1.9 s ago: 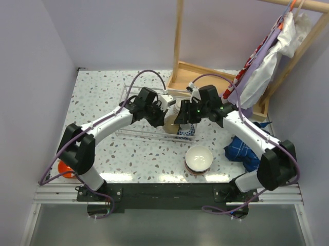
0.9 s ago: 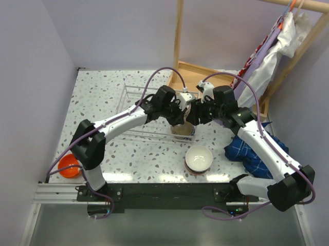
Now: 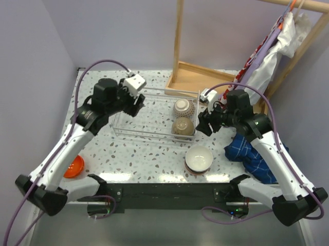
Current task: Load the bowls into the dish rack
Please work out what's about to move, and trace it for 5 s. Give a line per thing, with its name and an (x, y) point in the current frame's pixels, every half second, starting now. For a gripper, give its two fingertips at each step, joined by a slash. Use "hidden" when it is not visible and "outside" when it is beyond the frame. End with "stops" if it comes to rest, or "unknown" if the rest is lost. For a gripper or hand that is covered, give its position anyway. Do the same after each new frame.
orange bowl: (73, 167) hidden (71, 163) (80, 153) (89, 143) (106, 140) (137, 149) (145, 152) stops
robot's left gripper: (136, 96)/(145, 105) (91, 147)/(102, 154) (79, 159)/(91, 163) (81, 162)/(85, 164) (88, 153)/(89, 155) (112, 152)/(112, 153) (143, 162)/(143, 164) (148, 160)/(147, 164) (149, 143)/(148, 151) (115, 125)/(124, 137) (76, 124)/(89, 124)
robot's right gripper: (196, 127)/(203, 119) (193, 120)/(199, 111) (188, 116)/(193, 108) (187, 117)/(193, 109) (189, 119)/(195, 111) (195, 126)/(201, 117) (203, 134)/(209, 125) (205, 136)/(211, 127) (205, 135)/(210, 124) (186, 146)/(187, 134) (157, 164)/(153, 154)

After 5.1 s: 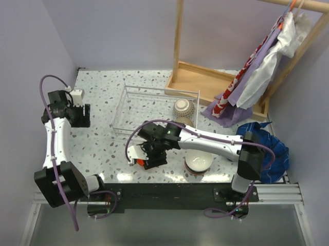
orange bowl: (147, 154) (147, 154) (147, 154) (148, 149) (140, 112) (135, 97) (140, 96) (144, 97) (152, 101) (159, 106) (160, 109)
robot's left gripper: (76, 123)/(90, 123) (78, 121)/(91, 122) (79, 124)/(92, 124) (80, 121)/(93, 121) (95, 88)/(99, 89) (120, 84)/(120, 84) (130, 86)/(130, 86) (135, 88)/(135, 88) (138, 89)/(138, 89) (138, 86)/(138, 86) (124, 80)/(131, 85)
robot's right gripper: (156, 165)/(151, 154) (153, 166)/(149, 158) (153, 164)/(152, 163) (150, 161)/(150, 161) (141, 102)/(141, 102) (133, 89)/(133, 89) (142, 91)/(142, 91) (147, 92)/(147, 92) (157, 95)/(161, 97) (157, 97)/(162, 96) (158, 147)/(155, 140)

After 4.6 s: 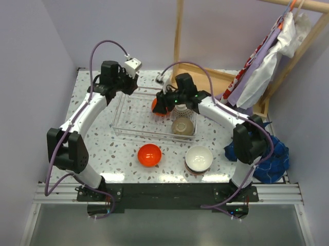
orange bowl: (150, 155) (150, 156) (150, 159) (150, 159) (150, 159) (148, 142) (146, 122) (143, 102) (143, 104) (143, 106) (144, 107)
white wire dish rack: (156, 113) (156, 120) (157, 123) stops
robot's left gripper: (134, 84)/(138, 86) (123, 82)/(130, 87) (121, 84)/(130, 90) (111, 74)/(125, 80) (90, 82)/(107, 86) (88, 88)/(104, 92) (92, 86)/(108, 89) (110, 65)/(110, 65) (119, 74)/(119, 74) (125, 89)/(125, 89) (130, 99)/(130, 99)
robot's right gripper: (153, 111)/(156, 107) (160, 149)/(157, 142) (164, 150)/(160, 142) (157, 151)/(153, 143) (162, 171)/(156, 165) (158, 168)/(157, 167) (155, 169)/(155, 169) (141, 105)/(141, 105) (137, 97)/(137, 97) (142, 102)/(142, 102) (145, 102)/(145, 102)

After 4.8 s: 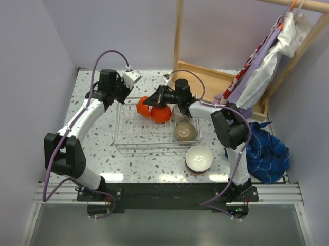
orange bowl: (143, 107) (145, 107) (151, 107) (160, 109) (162, 110) stops
white bowl: (199, 158) (199, 158) (199, 158) (199, 158) (199, 158) (199, 158) (199, 158) (199, 158) (199, 158) (198, 155) (196, 144)
robot's left gripper: (128, 94)/(128, 94) (135, 103)/(135, 103) (143, 108)/(143, 108) (152, 106)/(152, 106) (162, 104)/(162, 104) (138, 81)/(141, 83) (122, 83)/(130, 89) (101, 85)/(112, 90) (93, 87)/(104, 91) (91, 90)/(102, 93) (94, 92)/(105, 94)
robot's right gripper: (144, 102)/(144, 102) (147, 103)/(147, 103) (151, 104)/(156, 105) (160, 99)/(167, 97) (164, 104)/(171, 102) (184, 126)/(188, 117) (203, 142)/(201, 132) (215, 162)/(210, 153) (213, 165)/(207, 158) (209, 164)/(209, 163) (206, 152)/(206, 152)

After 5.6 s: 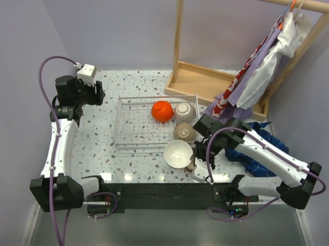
white bowl: (178, 154) (160, 166) stops
dark brown patterned bowl: (194, 160) (194, 160) (194, 160) (194, 160) (194, 160) (194, 160) (194, 160) (194, 160) (194, 159) (192, 156) (181, 156)
robot's left gripper: (93, 91)/(104, 93) (87, 89)/(99, 92) (88, 93)/(100, 96) (91, 93)/(102, 96) (93, 92)/(105, 94) (94, 91)/(105, 94) (94, 91)/(105, 94) (94, 93)/(105, 95) (93, 93)/(105, 96) (93, 91)/(105, 94) (94, 90)/(106, 93)
robot's right gripper: (191, 160)/(191, 160) (174, 170)/(174, 170) (164, 171)/(164, 171) (168, 173)/(163, 169) (179, 163)/(177, 155) (181, 161)/(183, 154) (181, 167)/(184, 160) (180, 166)/(184, 161) (182, 165)/(184, 162) (187, 160)/(187, 160) (180, 167)/(180, 167)

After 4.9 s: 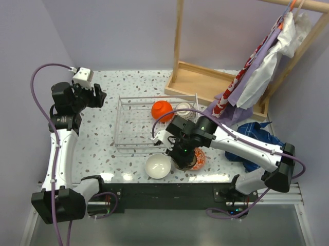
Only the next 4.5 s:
dark brown patterned bowl: (184, 158) (159, 143) (143, 124) (135, 118) (135, 122) (136, 125) (137, 129) (137, 132) stops
robot's left gripper: (94, 90)/(106, 93) (94, 82)/(105, 85) (97, 66)/(108, 70) (109, 81)/(109, 81) (116, 93)/(116, 93) (118, 93)/(118, 93) (120, 96)/(120, 96) (120, 97)/(120, 97) (121, 98)/(121, 98) (122, 99)/(122, 99)
robot's right gripper: (181, 165)/(181, 165) (161, 152)/(161, 152) (140, 123)/(140, 123) (134, 115)/(134, 115) (134, 122)/(134, 122) (135, 125)/(135, 125) (138, 130)/(138, 130) (138, 133)/(138, 133) (137, 133)/(137, 133) (139, 133)/(140, 133)

